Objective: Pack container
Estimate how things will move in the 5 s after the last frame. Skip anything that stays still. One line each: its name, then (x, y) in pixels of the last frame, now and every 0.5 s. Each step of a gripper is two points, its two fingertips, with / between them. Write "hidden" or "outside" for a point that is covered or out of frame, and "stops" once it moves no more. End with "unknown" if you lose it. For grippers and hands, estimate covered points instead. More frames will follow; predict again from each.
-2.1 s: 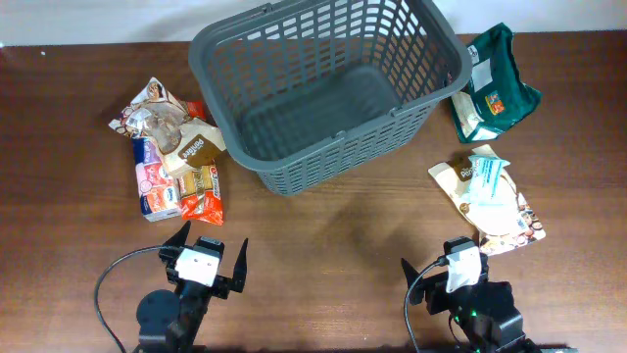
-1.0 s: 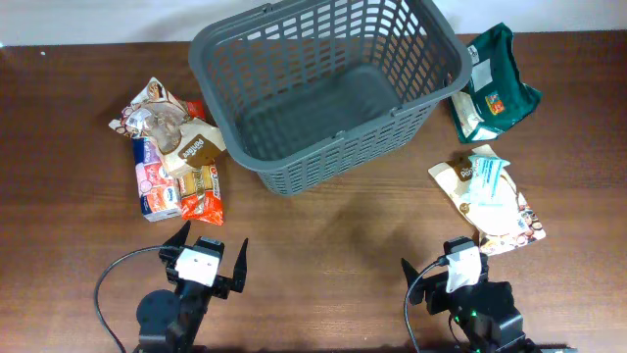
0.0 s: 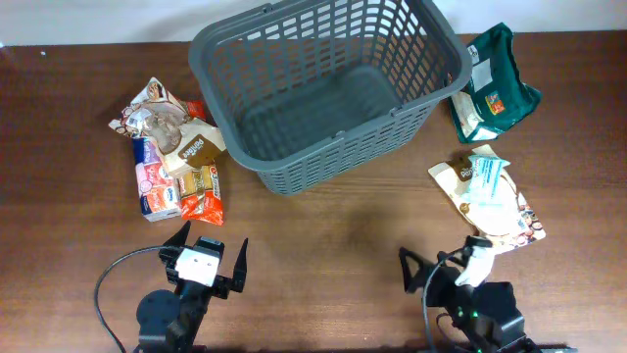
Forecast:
grey plastic basket: (328, 90) (328, 90) (328, 90) (328, 90) (331, 91) (338, 94) (344, 97) (349, 100) stops
robot's right gripper: (403, 251)/(438, 254) (399, 238)/(436, 241) (385, 147)/(442, 142) (435, 39)/(435, 39) (432, 79)/(432, 79) (433, 105)/(433, 105) (414, 130)/(414, 130) (417, 139)/(417, 139) (362, 97)/(362, 97) (321, 111)/(321, 111) (442, 145)/(442, 145)

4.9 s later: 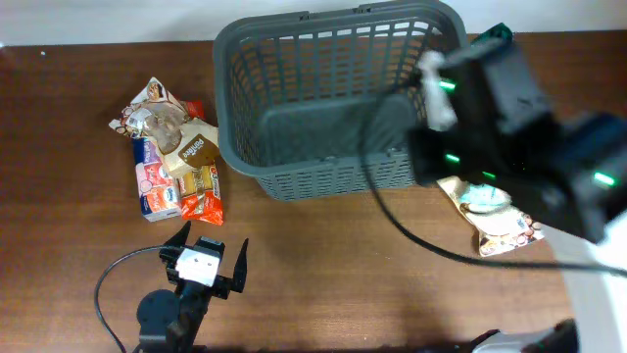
grey plastic basket: (349, 100) (349, 100) (349, 100) (349, 100) (349, 100) (349, 100) (339, 100) (333, 100) stops
robot's left gripper: (195, 225)/(245, 241) (212, 211)/(259, 234) (196, 165)/(251, 185) (242, 82)/(287, 104) (287, 105)/(287, 105) (248, 113)/(248, 113) (228, 104)/(228, 104) (218, 98)/(218, 98) (185, 139)/(185, 139) (152, 184)/(170, 184) (136, 188)/(199, 188)
robot's right gripper: (410, 136)/(410, 136) (498, 178)/(498, 178) (498, 198)/(498, 198) (499, 198)/(499, 198) (499, 198)/(499, 198) (499, 198)/(499, 198) (499, 198)/(499, 198) (499, 198)/(499, 198) (494, 188)/(494, 188) (541, 203)/(543, 203) (521, 127)/(590, 138)

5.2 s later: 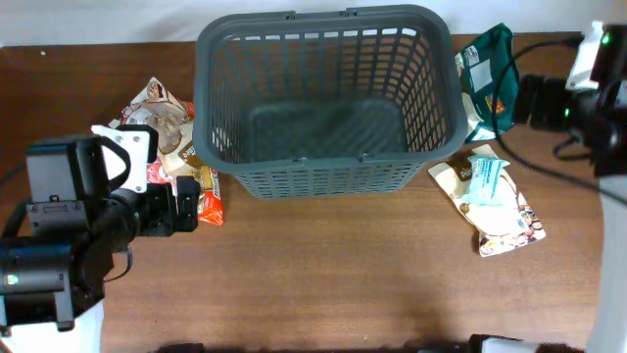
dark green bag: (492, 86) (492, 86) (493, 86) (496, 86) (499, 85) (500, 84) (499, 84) (497, 84) (498, 82) (494, 78) (491, 59)
robot's right gripper: (524, 92)/(591, 99) (516, 59)/(572, 56) (496, 80)/(533, 74) (510, 75)/(510, 75) outside outside (572, 83)/(609, 97) (514, 99)/(552, 103) (500, 90)/(541, 94) (506, 84)/(509, 85) (492, 75)/(496, 76)

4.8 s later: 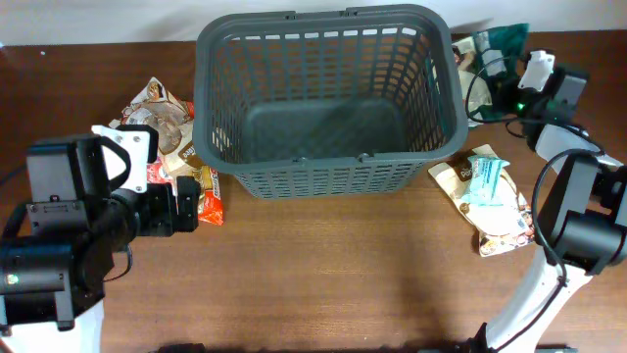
dark green bag: (488, 74) (495, 37) (454, 14) (377, 31) (304, 66) (297, 108) (300, 124) (305, 127) stops
robot's right gripper: (494, 80)/(499, 80) (524, 23)/(529, 23) outside (404, 2)/outside (326, 50)/(327, 46) (303, 104)/(305, 98) (298, 113)/(314, 69) (506, 19)/outside (529, 102)/(579, 112) (479, 155)/(520, 163) (472, 160)/(488, 162)

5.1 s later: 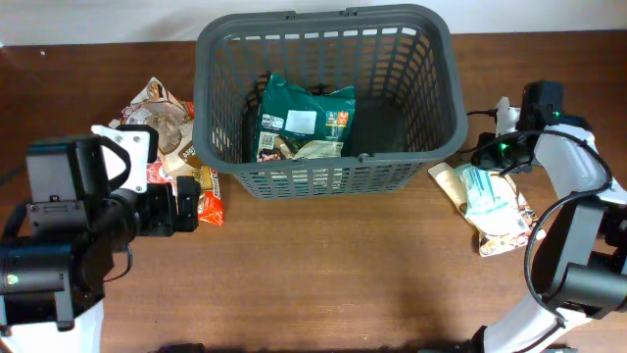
small light teal packet: (480, 190) (486, 177) (500, 135) (489, 134) (486, 135) (484, 135) (484, 135) (484, 135) (484, 127) (498, 72) (480, 21)
robot's right gripper: (474, 161)/(486, 162) (480, 164)/(480, 164) (512, 119)/(512, 119) (508, 112)/(508, 112) (493, 98)/(529, 128) (478, 98)/(495, 138) (472, 98)/(479, 139) (472, 110)/(476, 143) (471, 125)/(472, 136) (501, 65)/(501, 67) outside

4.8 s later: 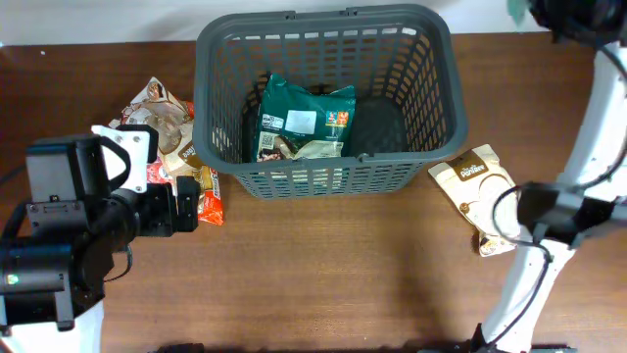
small light teal packet: (519, 6) (421, 44) (394, 109) (382, 122) (384, 118) stops
beige and brown snack pouch: (488, 201) (488, 201) (488, 201) (488, 201) (488, 201) (488, 201) (488, 201) (488, 201) (487, 196) (488, 194) (515, 149)
robot's right gripper: outside (396, 55)/(397, 55) (397, 100)/(398, 100) (380, 82)/(430, 78) (474, 96)/(543, 95) (508, 168)/(569, 173) (495, 189)/(544, 190) (475, 208)/(517, 205) (483, 205)/(507, 203) (493, 202)/(494, 202) (540, 101)/(540, 101)

